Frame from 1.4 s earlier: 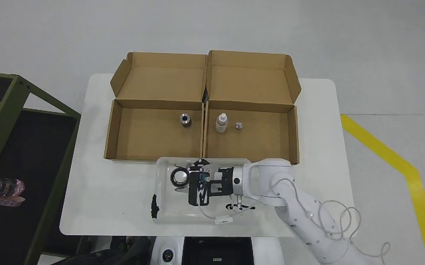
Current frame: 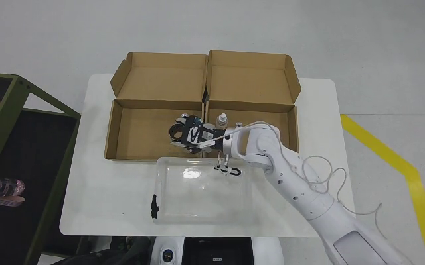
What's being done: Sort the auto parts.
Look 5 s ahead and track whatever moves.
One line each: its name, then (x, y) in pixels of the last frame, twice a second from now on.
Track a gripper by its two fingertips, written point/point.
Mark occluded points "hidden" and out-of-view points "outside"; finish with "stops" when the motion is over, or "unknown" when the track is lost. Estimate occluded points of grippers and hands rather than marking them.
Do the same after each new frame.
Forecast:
black cylindrical metal sleeve: (178, 132) (177, 133) hidden hidden hidden hidden (187, 136) stops
robot's right gripper: (172, 142)/(177, 123) (171, 142)/(176, 123) (175, 144)/(179, 126) (178, 144)/(181, 127) (180, 145)/(184, 125) (173, 139)/(179, 115) (175, 143)/(184, 109) (199, 157)/(215, 114) (230, 158)/(256, 119) (259, 157)/(293, 126) (287, 157)/(328, 131)

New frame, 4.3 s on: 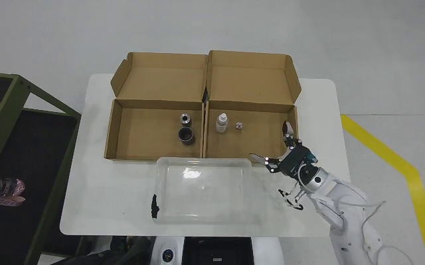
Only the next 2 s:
robot's right gripper: (249, 156)/(281, 122) (278, 157)/(317, 129) (295, 159)/(337, 133) stops

